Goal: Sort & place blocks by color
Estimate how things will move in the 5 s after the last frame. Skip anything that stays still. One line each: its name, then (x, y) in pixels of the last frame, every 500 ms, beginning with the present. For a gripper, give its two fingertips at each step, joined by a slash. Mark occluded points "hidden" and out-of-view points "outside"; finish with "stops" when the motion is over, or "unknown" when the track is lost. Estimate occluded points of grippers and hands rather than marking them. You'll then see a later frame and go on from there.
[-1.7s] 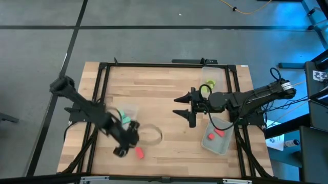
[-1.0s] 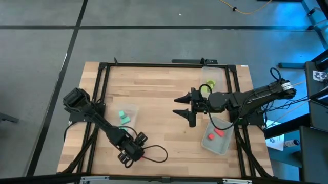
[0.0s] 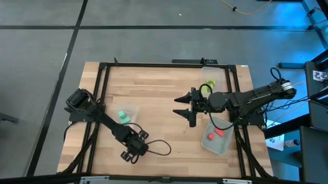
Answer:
red rectangular block: hidden hidden hidden (160, 114) (160, 115) (166, 115) (180, 114) (194, 113) hidden hidden hidden
robot's left gripper: (141, 149)/(139, 153) (142, 125)/(141, 129) (155, 111)/(155, 115) (160, 114)/(160, 118) (160, 114)/(160, 119) (161, 114)/(161, 119) (154, 104)/(155, 114) (139, 89)/(140, 98) (136, 91)/(135, 100) stops
robot's right gripper: (173, 110)/(174, 100) (179, 109)/(181, 100) (168, 118)/(170, 108) (163, 118)/(165, 107) (163, 119)/(163, 111) (162, 118)/(163, 113) (180, 117)/(180, 112) (199, 115)/(200, 111) (198, 117)/(199, 112) (217, 136)/(218, 132) (216, 133)/(218, 129)

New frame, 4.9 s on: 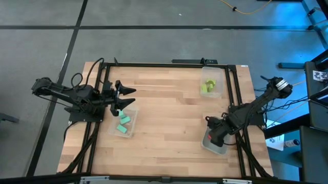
robot's right gripper: (217, 134)/(218, 130) (213, 137)/(215, 133) (211, 136)/(213, 132) (211, 135)/(213, 131) (211, 136)/(213, 133) (211, 136)/(213, 132) (211, 137)/(214, 133) (211, 136)/(213, 132) (210, 135)/(212, 131) (209, 137)/(214, 128) (214, 132)/(218, 122)

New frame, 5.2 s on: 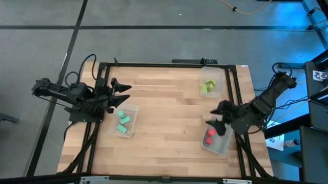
robot's left gripper: (132, 87)/(130, 95) (130, 89)/(127, 98) (131, 86)/(129, 95) (131, 88)/(130, 95) (122, 88)/(122, 88) (123, 97)/(123, 97) (128, 100)/(128, 100) (130, 104)/(130, 104) (130, 106)/(130, 106) stops
robot's right gripper: (207, 123)/(211, 114) (194, 106)/(194, 96) (196, 98)/(194, 87) (195, 99)/(193, 88) (195, 99)/(193, 88) (195, 99)/(193, 88) (195, 99)/(193, 88) (195, 99)/(193, 88) (195, 99)/(193, 88) (208, 98)/(206, 92) (222, 99)/(222, 99)

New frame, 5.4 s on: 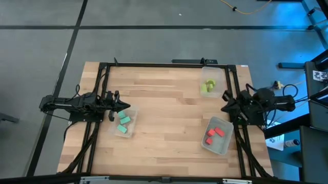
robot's right gripper: (221, 110)/(221, 110) (218, 114)/(218, 114) (212, 116)/(212, 116) (208, 114)/(208, 114) stops

